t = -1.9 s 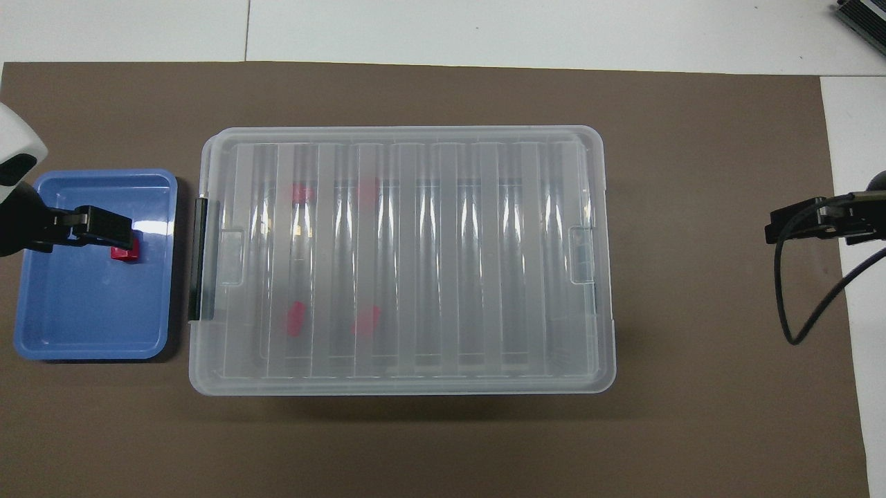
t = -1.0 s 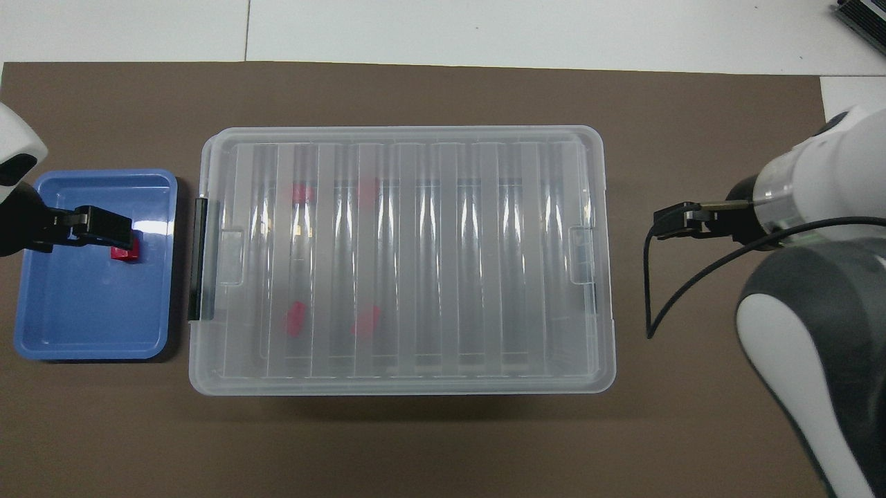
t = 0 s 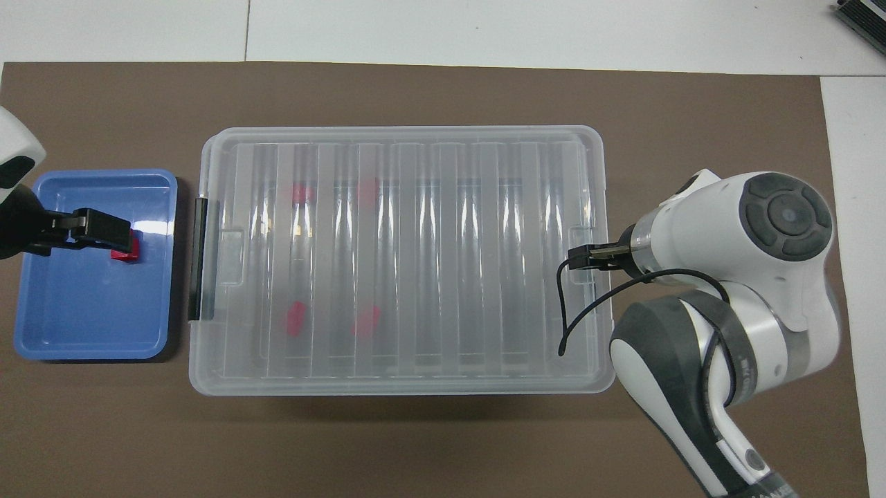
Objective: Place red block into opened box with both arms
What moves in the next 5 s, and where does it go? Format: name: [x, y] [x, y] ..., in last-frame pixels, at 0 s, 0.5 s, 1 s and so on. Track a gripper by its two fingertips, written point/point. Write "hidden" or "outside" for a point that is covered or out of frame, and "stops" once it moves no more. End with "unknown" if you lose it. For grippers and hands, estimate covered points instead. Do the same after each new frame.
red block: [125, 245] [125, 245] [125, 245] [125, 245] [125, 245] [125, 245] [125, 245] [123, 242] [118, 235] [115, 211] [166, 206]
clear ribbed plastic lid: [403, 260] [405, 260] [419, 259] [433, 259] [467, 257] [484, 257] [505, 257] [529, 256] [542, 255] stops
robot's left gripper: [123, 243]/[45, 246] [70, 240]/outside [72, 247]/[4, 250] [93, 252]/[32, 259] [112, 242]/[55, 251] [135, 237]/[83, 243] [139, 244]/[88, 246] [130, 247]/[98, 247] [127, 246]/[108, 246] [110, 212]/[89, 212] [192, 208]/[169, 211]
robot's right gripper: [639, 259]/[582, 261] [649, 256]/[592, 257] [665, 252]/[607, 252] [684, 249]/[626, 248] [710, 248]/[652, 243] [726, 248]/[668, 241] [753, 247]/[694, 241] [777, 250]/[717, 244] [787, 253]/[726, 246] [794, 252]/[732, 247] [817, 245]/[751, 239]

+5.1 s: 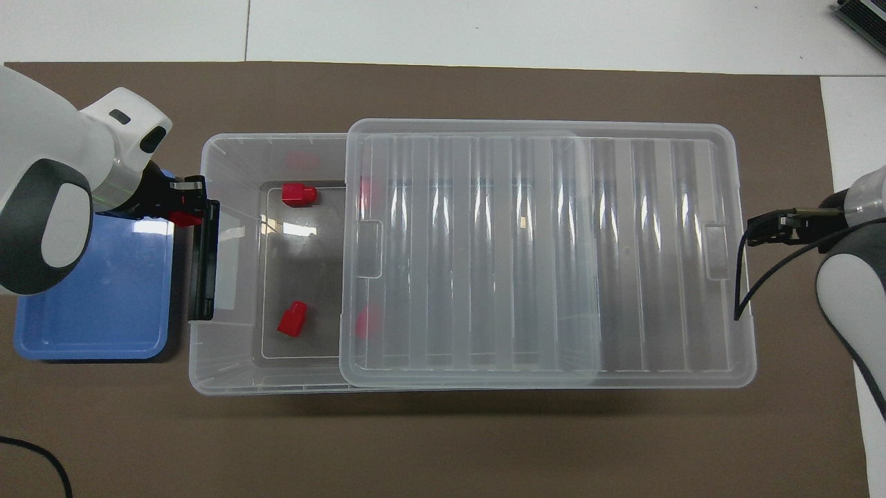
red block: [183, 208] [229, 227] [285, 251] [301, 258] [312, 258] stops
robot's left gripper: [201, 209]/[178, 214] [234, 224]/[211, 229] [301, 254]/[280, 258] [307, 261]/[288, 265] [320, 258]/[302, 262] [322, 255]/[305, 259] [324, 255]/[307, 259] [328, 254]/[302, 259] [337, 249]/[290, 260] [322, 240]/[270, 249] [251, 236]/[189, 239]
robot's right gripper: [827, 245]/[759, 238] [853, 249]/[781, 239] stops

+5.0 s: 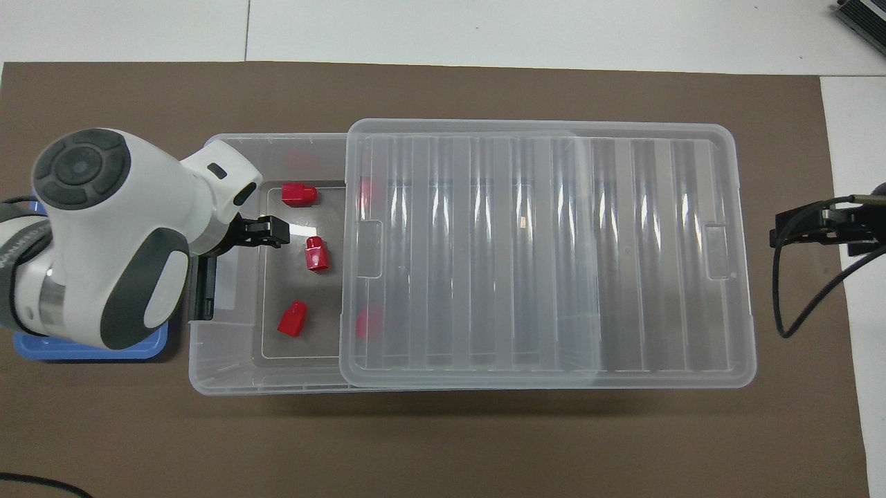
clear ribbed plastic lid: [545, 255] [545, 255] [545, 255] [545, 255] [545, 255] [545, 255] [545, 255] [527, 257] [496, 257] [476, 258] [452, 259]
robot's left gripper: [241, 236]/[178, 238] [153, 240]/[84, 235] [156, 244]/[87, 238] [116, 262]/[47, 250] [118, 252]/[50, 238] [157, 238]/[89, 225] [147, 238]/[77, 224] [144, 238]/[73, 224] [136, 238]/[64, 224] [134, 238]/[62, 224] [128, 237]/[56, 225]
robot's right gripper: [849, 247]/[776, 239] [852, 243]/[779, 236] [860, 228]/[809, 226] [845, 220]/[829, 220] [804, 214]/[803, 214] [763, 207]/[763, 207] [739, 203]/[739, 204] [715, 201]/[714, 201] [688, 201]/[687, 202] [672, 200]/[672, 201] [648, 200]/[648, 200]

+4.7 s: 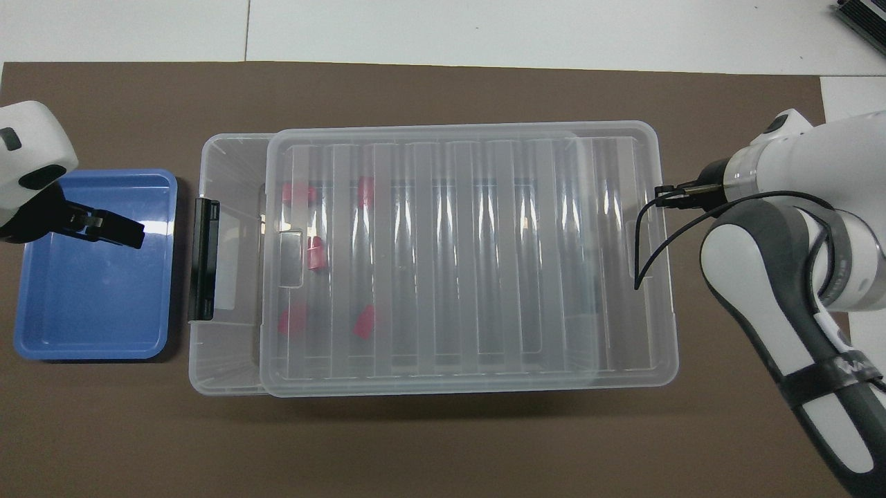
clear ribbed plastic lid: [467, 259] [443, 259] [426, 260] [414, 260] stops
robot's right gripper: [661, 202]/[660, 202] [639, 201]/[639, 201] [619, 203]/[618, 203] [610, 205]/[609, 205] [607, 206]/[607, 206] [607, 206]/[607, 206] [607, 206]/[607, 206] [661, 205]/[638, 205] [774, 225]/[709, 224] [837, 245]/[763, 241] [845, 244]/[770, 242]

